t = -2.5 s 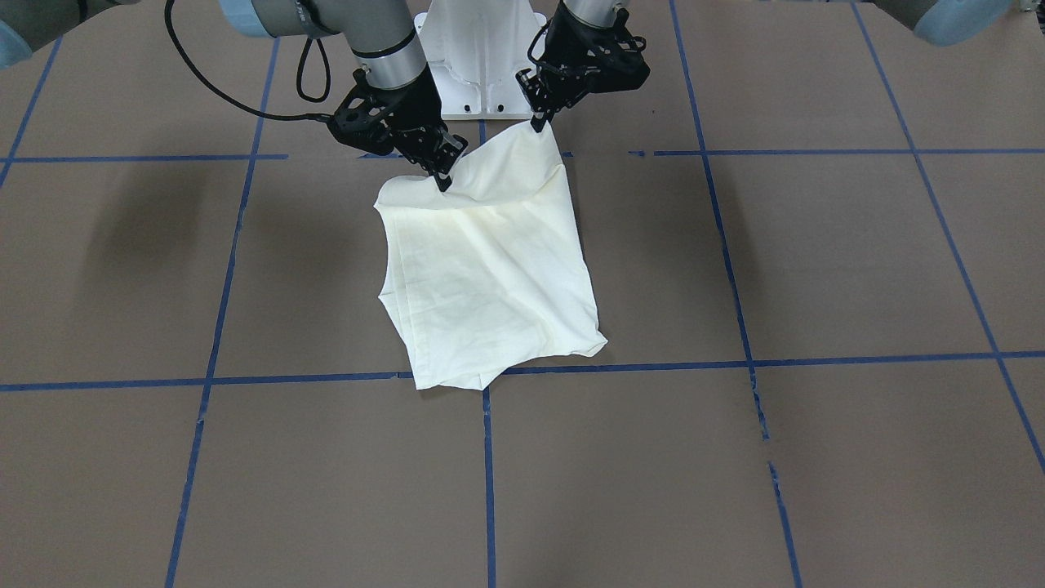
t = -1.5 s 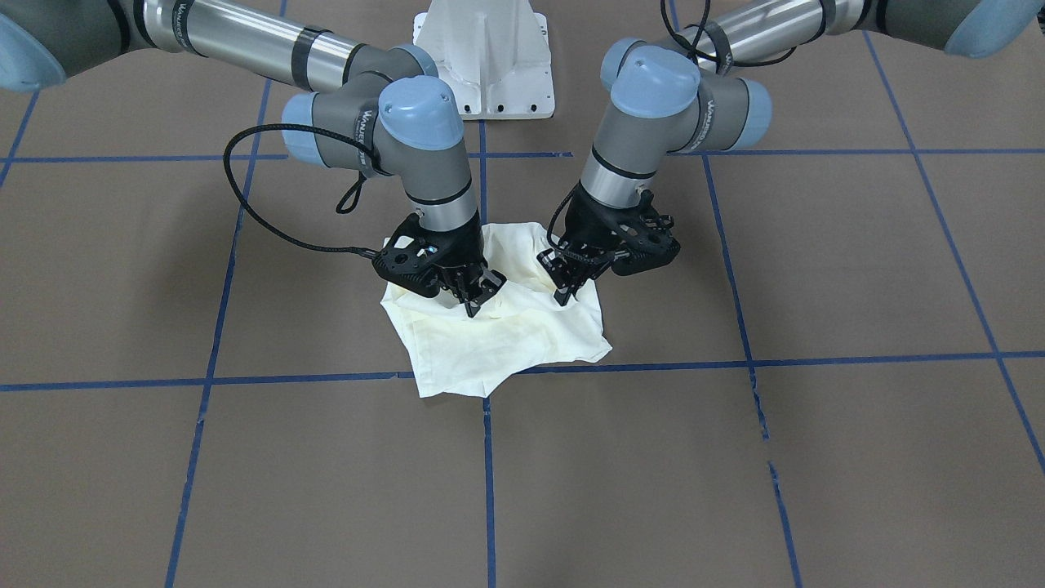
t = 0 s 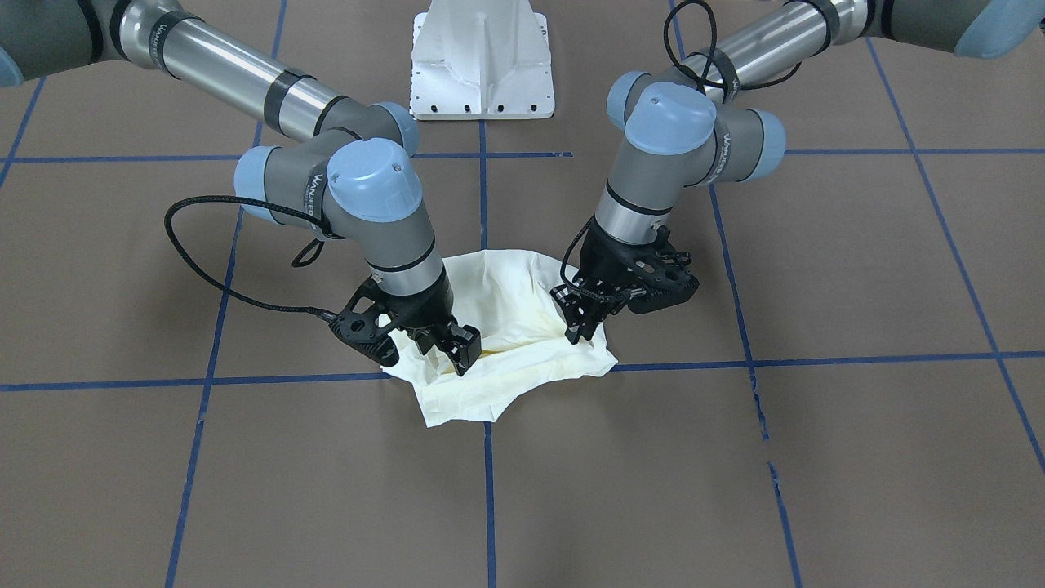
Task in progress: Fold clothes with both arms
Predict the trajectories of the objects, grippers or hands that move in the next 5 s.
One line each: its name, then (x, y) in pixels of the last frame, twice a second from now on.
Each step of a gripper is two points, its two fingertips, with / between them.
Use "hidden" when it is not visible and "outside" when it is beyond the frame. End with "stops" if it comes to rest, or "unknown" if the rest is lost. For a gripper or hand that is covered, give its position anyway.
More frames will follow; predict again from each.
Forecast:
robot's left gripper: (579, 338)/(574, 340) (630, 355)/(585, 367) (633, 328)/(578, 335) (578, 292)/(526, 285) (570, 290)/(520, 279) (564, 306)/(516, 291) (550, 294)/(503, 274) (545, 276)/(500, 254) (559, 245)/(517, 221) (560, 218)/(519, 193) (609, 216)/(568, 190)
robot's right gripper: (461, 368)/(433, 353) (465, 370)/(414, 345) (476, 351)/(421, 331) (432, 363)/(370, 347) (370, 376)/(305, 361) (358, 380)/(293, 365) (352, 383)/(287, 368) (345, 388)/(279, 371) (334, 392)/(267, 376) (330, 393)/(264, 377) (299, 385)/(231, 372)

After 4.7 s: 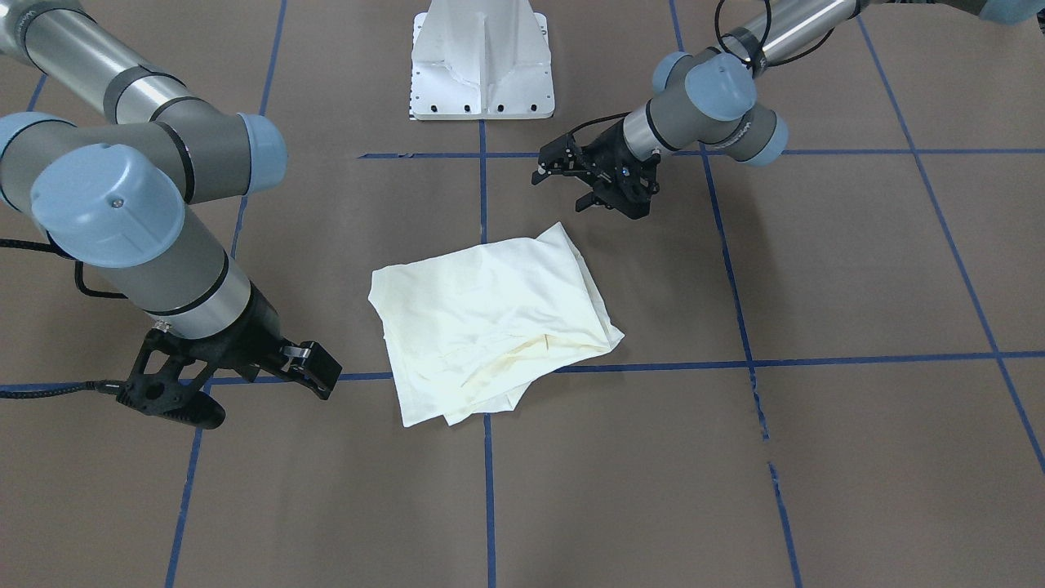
robot's left gripper: (573, 210)/(533, 184) (646, 229)/(604, 203) (807, 278)/(756, 252) (1000, 307)/(929, 284) outside outside outside outside outside outside outside
robot's right gripper: (327, 391)/(260, 375) (262, 380)/(193, 370) (94, 361)/(15, 361) outside outside outside outside outside outside outside outside

